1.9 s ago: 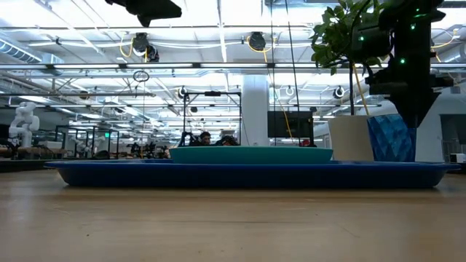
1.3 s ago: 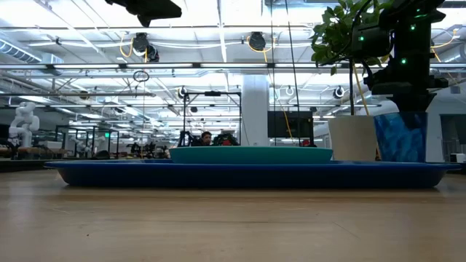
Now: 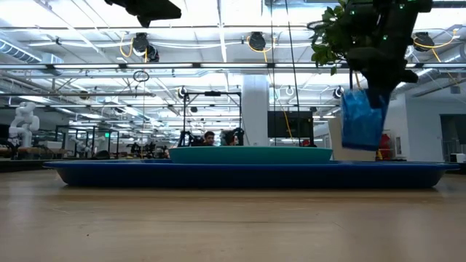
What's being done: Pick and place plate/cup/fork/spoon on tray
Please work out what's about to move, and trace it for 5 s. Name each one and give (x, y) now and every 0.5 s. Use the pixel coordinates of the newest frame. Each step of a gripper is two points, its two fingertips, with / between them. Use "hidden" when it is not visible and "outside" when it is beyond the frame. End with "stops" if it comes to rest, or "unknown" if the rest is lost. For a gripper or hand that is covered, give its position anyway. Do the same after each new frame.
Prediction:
blue patterned plastic cup: (364, 119) (336, 117) (324, 120) (316, 125) (310, 129) (310, 133) (313, 136) stops
robot's left gripper: (182, 15)/(181, 12) (182, 14)/(181, 11) (181, 17)/(180, 14) (181, 17)/(180, 14) (181, 17)/(180, 14) (181, 17)/(180, 14) (181, 17)/(180, 14) (181, 17)/(180, 14) (181, 17)/(180, 14) (179, 21)/(178, 19) (166, 49)/(167, 46)
robot's right gripper: (371, 103)/(371, 103) (345, 105)/(345, 105) (325, 111)/(325, 111) (321, 114)/(321, 114) (319, 118)/(319, 118) (320, 120)/(320, 120) (325, 127)/(325, 127) (322, 128)/(323, 128) (320, 121)/(325, 122) (319, 92)/(324, 95) (307, 53)/(310, 57)

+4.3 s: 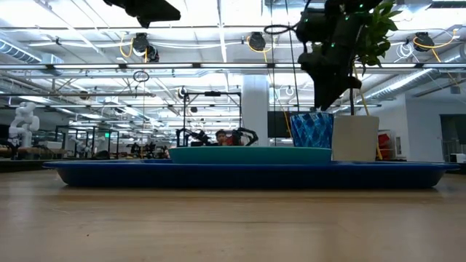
robot's left gripper: (181, 17)/(180, 15) (176, 33)/(176, 31) (145, 65)/(147, 65) (114, 97)/(117, 97) (115, 108)/(117, 109) (108, 133)/(110, 133) (100, 153)/(101, 153) (97, 162)/(98, 162) (101, 163)/(103, 164) (103, 163)/(105, 164) (99, 169)/(101, 169)
robot's right gripper: (319, 105)/(324, 107) (321, 72)/(325, 75) (288, 30)/(290, 35) (297, 24)/(298, 29) (297, 23)/(298, 27) (297, 23)/(298, 27) (298, 28)/(298, 32) stops

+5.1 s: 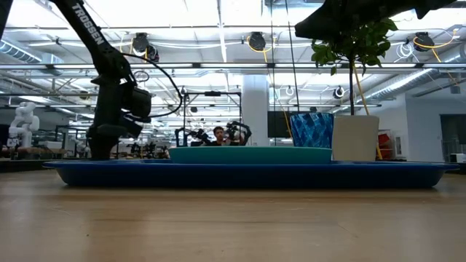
fork with wooden handle: hidden (96, 156) (113, 140) (129, 117) (137, 112) (135, 128) (123, 147) (121, 156) (124, 161) (128, 165) (133, 167)
teal plate: (250, 158) (250, 158) (250, 158) (250, 158) (250, 158) (250, 158) (250, 158) (250, 158) (253, 158) (257, 158) (262, 158)
dark blue tray: (251, 175) (251, 175) (251, 175) (251, 175) (251, 175) (251, 175) (251, 175) (251, 175) (255, 175) (259, 175) (267, 174)
robot's left gripper: (100, 168)/(102, 169) (105, 163)/(106, 163) (118, 141)/(120, 140) (133, 121)/(136, 121) (148, 114)/(152, 113) (147, 132)/(152, 131) (127, 153)/(132, 152) (126, 161)/(132, 160) (122, 165)/(127, 165) (123, 178)/(128, 178) (133, 172)/(139, 171)
robot's right gripper: (298, 28)/(299, 33) (298, 27)/(298, 32) (297, 24)/(297, 28) (313, 33)/(312, 36) (346, 21)/(344, 25) outside/(363, 5) (368, 4)/(364, 10) stops

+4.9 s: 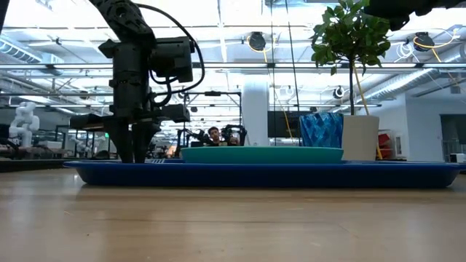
robot's left gripper: (133, 172)/(138, 171) (130, 172)/(141, 171) (127, 172)/(138, 171) (142, 159)/(153, 157) (151, 146)/(161, 143) (145, 135)/(156, 134) (157, 159)/(167, 159) (166, 159)/(166, 159) (173, 158)/(173, 158) (186, 155)/(186, 155) (187, 155)/(187, 155)

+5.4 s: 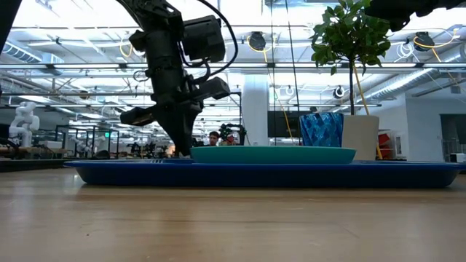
teal plate: (273, 158) (285, 158) (285, 158) (285, 158) (285, 158) (285, 158) (286, 158) (284, 158) (280, 158) (276, 158) (275, 158)
dark blue tray: (267, 174) (267, 174) (267, 174) (267, 174) (267, 174) (267, 174) (267, 174) (266, 175) (261, 175) (256, 175) (254, 175)
robot's left gripper: (188, 154)/(188, 154) (181, 156)/(181, 156) (156, 159)/(156, 159) (157, 158)/(157, 158) (145, 159)/(145, 159) (132, 160)/(132, 160) (148, 176)/(148, 176) (136, 179)/(136, 179) (136, 179)/(136, 179) (129, 178)/(129, 178) (130, 156)/(130, 156)

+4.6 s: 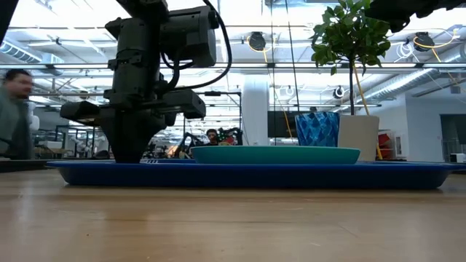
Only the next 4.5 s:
robot's left gripper: (126, 178)/(126, 178) (128, 151)/(128, 151) (138, 150)/(138, 150) (130, 150)/(130, 150) (129, 167)/(129, 167) (115, 169)/(115, 169) (125, 137)/(126, 137) outside outside outside

